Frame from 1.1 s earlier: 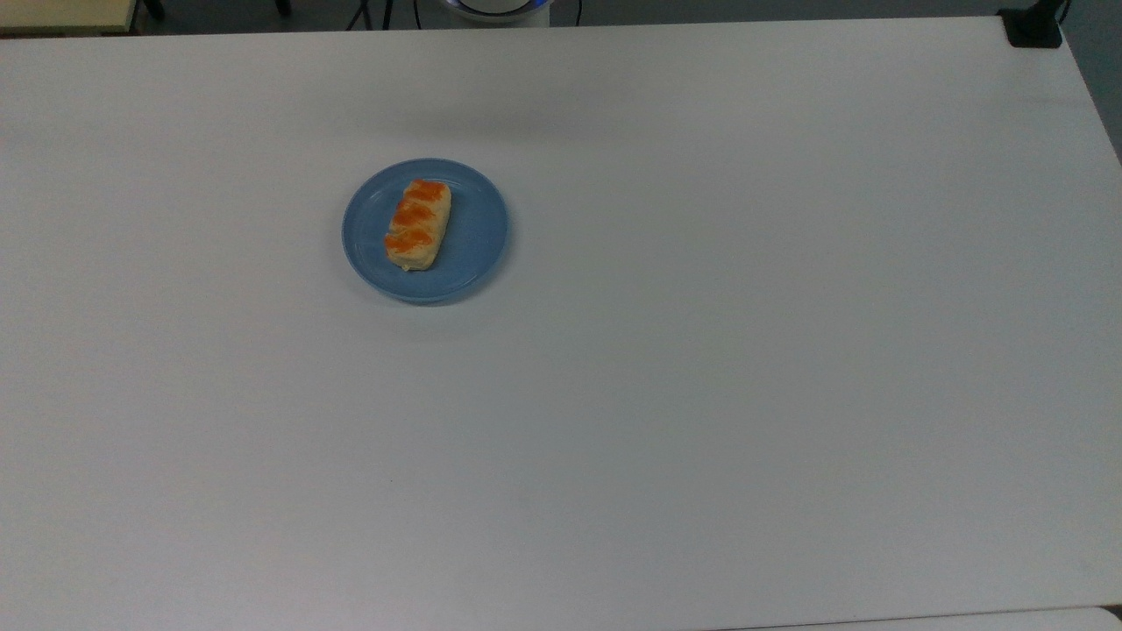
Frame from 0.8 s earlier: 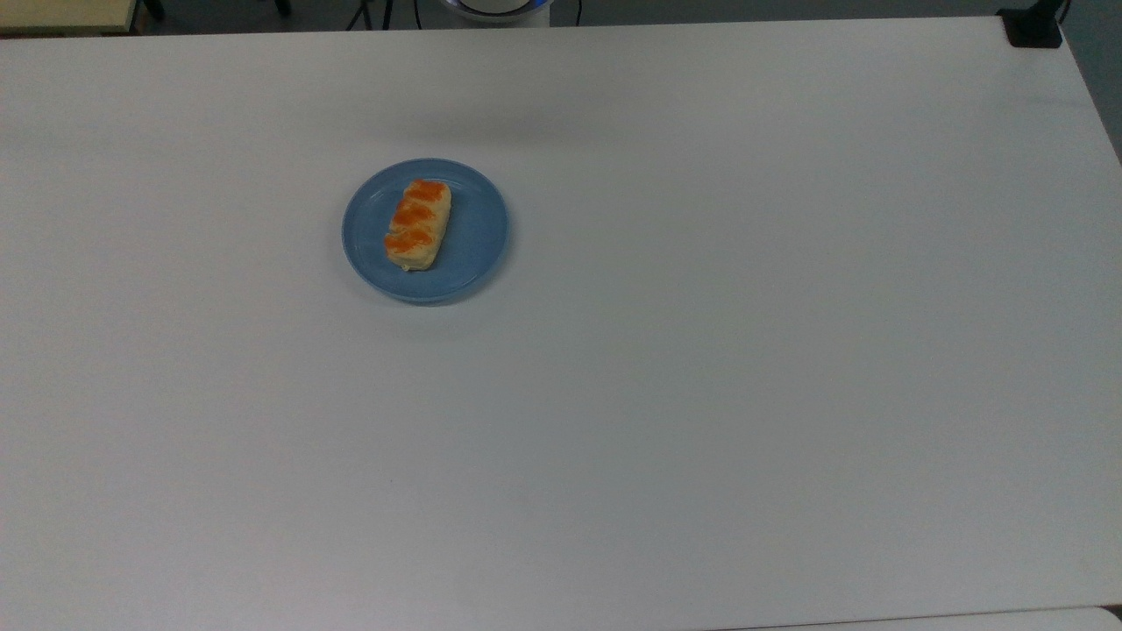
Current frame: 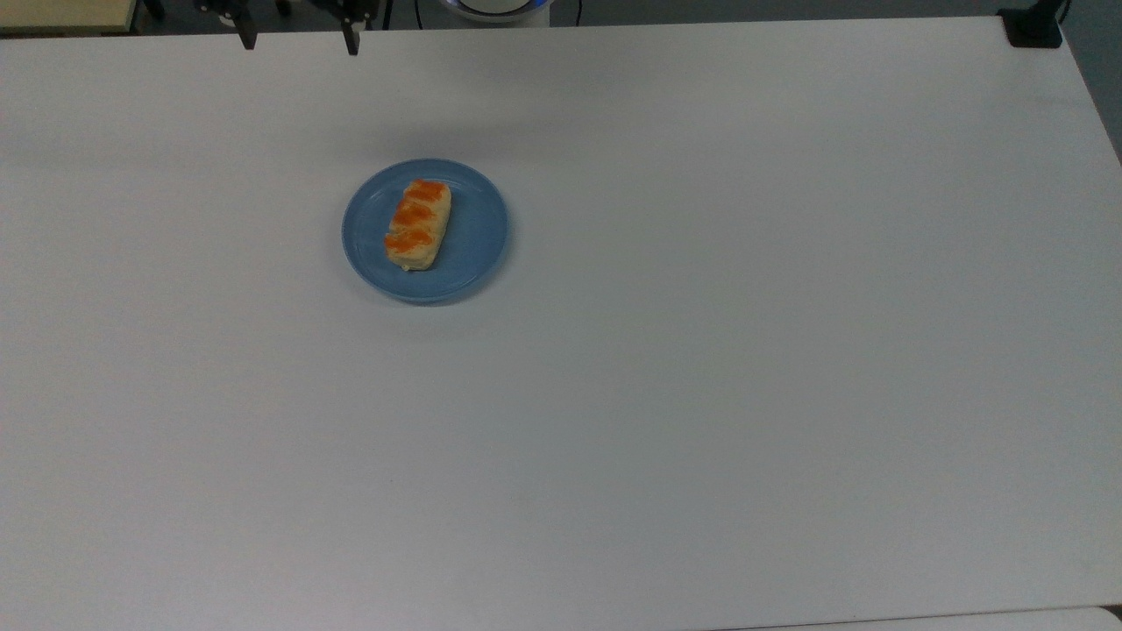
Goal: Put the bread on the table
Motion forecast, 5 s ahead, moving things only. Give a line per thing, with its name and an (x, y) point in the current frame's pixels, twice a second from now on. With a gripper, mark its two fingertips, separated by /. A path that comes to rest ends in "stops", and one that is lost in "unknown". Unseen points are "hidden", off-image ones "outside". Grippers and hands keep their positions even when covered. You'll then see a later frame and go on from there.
golden bread loaf: (417, 224) (417, 224) (417, 224) (417, 224) (400, 224) (272, 181) (163, 179) (149, 216) stops
gripper: (256, 46)/(350, 52) (299, 128)/(380, 142) (351, 188)/(427, 200) (375, 231)/(446, 245) (379, 241)/(425, 249) (244, 198)/(295, 201) (131, 194)/(181, 194) (119, 237)/(171, 238) (70, 211)/(151, 222) (143, 118)/(220, 147) (269, 15)/(357, 38)

